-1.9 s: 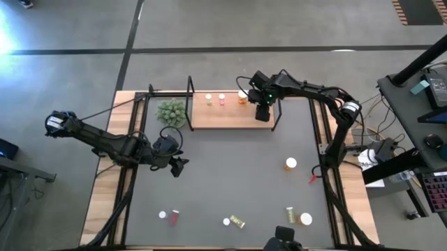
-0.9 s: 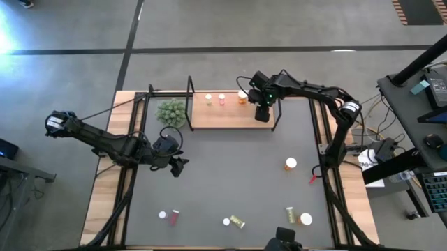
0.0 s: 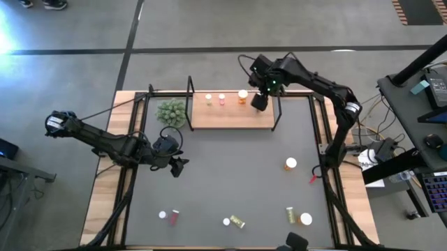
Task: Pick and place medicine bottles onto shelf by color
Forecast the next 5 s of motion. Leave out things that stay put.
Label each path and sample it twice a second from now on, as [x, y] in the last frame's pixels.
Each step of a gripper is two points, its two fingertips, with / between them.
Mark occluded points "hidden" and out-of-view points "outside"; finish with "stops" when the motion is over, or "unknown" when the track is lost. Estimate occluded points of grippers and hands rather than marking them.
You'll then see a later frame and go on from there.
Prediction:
robot's left gripper: [184, 153]/[189, 160] [184, 155]/[189, 162] [184, 160]/[187, 168] [184, 160]/[187, 169] [184, 158]/[188, 166] [184, 156]/[188, 165] [185, 156]/[188, 165] [184, 159]/[187, 168] [185, 156]/[189, 164] [186, 145]/[191, 152] [185, 140]/[191, 146]
robot's right gripper: [257, 101]/[261, 94] [261, 132]/[265, 125] [287, 163]/[297, 157] [292, 169]/[303, 161] [284, 169]/[295, 162] [284, 169]/[291, 164] [269, 165]/[277, 161] [252, 151]/[257, 144] [244, 128]/[249, 121] [241, 117]/[245, 110] [244, 110]/[248, 104]

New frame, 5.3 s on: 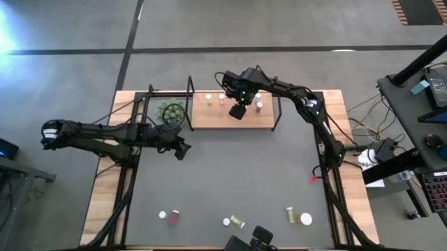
robot's left gripper: [185, 139]/[191, 145] [186, 139]/[192, 145] [186, 139]/[192, 145] [186, 139]/[192, 145] [186, 139]/[192, 145] [186, 139]/[192, 145] [186, 139]/[192, 145] [186, 139]/[192, 145] [186, 141]/[192, 147] [187, 153]/[191, 159] [194, 170]/[196, 175]
robot's right gripper: [241, 111]/[245, 105] [241, 111]/[245, 104] [241, 110]/[245, 103] [243, 110]/[247, 103] [242, 109]/[246, 103] [242, 110]/[246, 103] [242, 110]/[247, 103] [244, 106]/[251, 96] [249, 116]/[256, 108] [251, 170]/[257, 158] [243, 196]/[244, 183]

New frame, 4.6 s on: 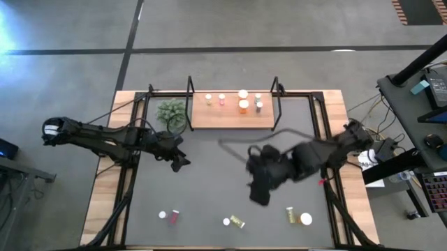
pink bottle with white cap: [226, 222] [226, 222] [226, 222] [226, 222] [226, 222] [226, 222] [226, 222] [226, 206] [220, 153] [222, 117] [223, 109]
robot's left gripper: [187, 156]/[191, 163] [195, 172]/[196, 178] [191, 180]/[190, 186] [195, 192]/[194, 198] [194, 193]/[193, 199] [194, 193]/[193, 199] [194, 193]/[193, 199] [194, 193]/[193, 199] [193, 173]/[191, 181] [165, 135]/[162, 145] [165, 134]/[163, 143]
robot's right gripper: [249, 182]/[253, 169] [239, 201]/[240, 188] [234, 219]/[232, 206] [227, 228]/[224, 216] [226, 229]/[224, 218] [225, 226]/[223, 217] [225, 225]/[224, 220] [225, 213]/[225, 208] [218, 149]/[219, 146] [216, 117]/[219, 115] [221, 107]/[224, 106]

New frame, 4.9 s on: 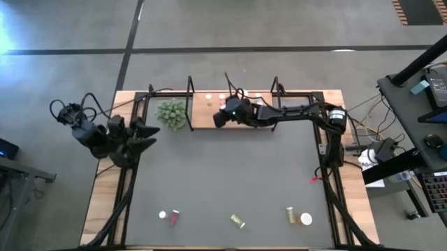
robot's left gripper: [164, 134]/[162, 144] [163, 128]/[161, 137] [162, 127]/[161, 136] [161, 126]/[160, 135] [161, 126]/[160, 135] [161, 126]/[160, 135] [167, 132]/[166, 141] [182, 149]/[179, 158] [208, 184]/[207, 189] [208, 241]/[207, 243] outside
robot's right gripper: [221, 109]/[224, 107] [222, 109]/[225, 107] [222, 107]/[225, 105] [221, 108]/[224, 107] [221, 109]/[224, 107] [220, 108]/[225, 105] [218, 104]/[224, 100] [219, 135]/[223, 128] [237, 178]/[240, 169] [242, 193]/[244, 183] [245, 192]/[246, 182]

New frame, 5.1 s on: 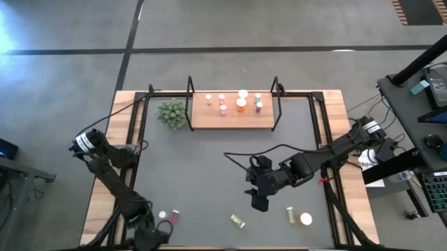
robot's left gripper: outside [153, 235]/[162, 240] [152, 226]/[162, 231] [159, 216]/[169, 220] [159, 215]/[168, 219] [159, 216]/[167, 220] [161, 219]/[167, 221] [166, 210]/[171, 212] [185, 185]/[190, 188] [213, 146]/[216, 150] [216, 139]/[219, 143]
robot's right gripper: [245, 191]/[247, 182] [245, 190]/[247, 181] [244, 186]/[245, 176] [243, 185]/[245, 176] [243, 184]/[245, 175] [243, 184]/[245, 175] [243, 184]/[245, 175] [244, 184]/[245, 175] [247, 178]/[249, 169] [242, 155]/[246, 147] [242, 143]/[247, 136]

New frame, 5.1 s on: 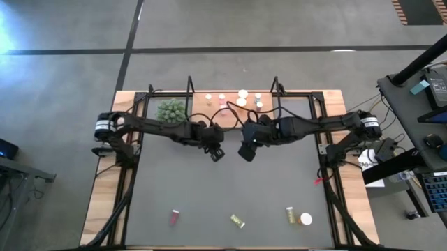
robot's left gripper: [217, 140]/[219, 144] [220, 143]/[222, 147] [222, 141]/[225, 146] [219, 144]/[223, 151] [217, 137]/[222, 144] [214, 141]/[218, 147] [203, 185]/[208, 191] [175, 217]/[184, 221] [168, 224]/[176, 228] [167, 222]/[175, 226] [168, 222]/[172, 224]
robot's right gripper: [242, 141]/[247, 134] [251, 135]/[255, 128] [255, 131]/[260, 124] [260, 132]/[265, 125] [267, 150]/[273, 144] [283, 197]/[287, 190] [296, 230]/[298, 220] [298, 235]/[298, 224] stops

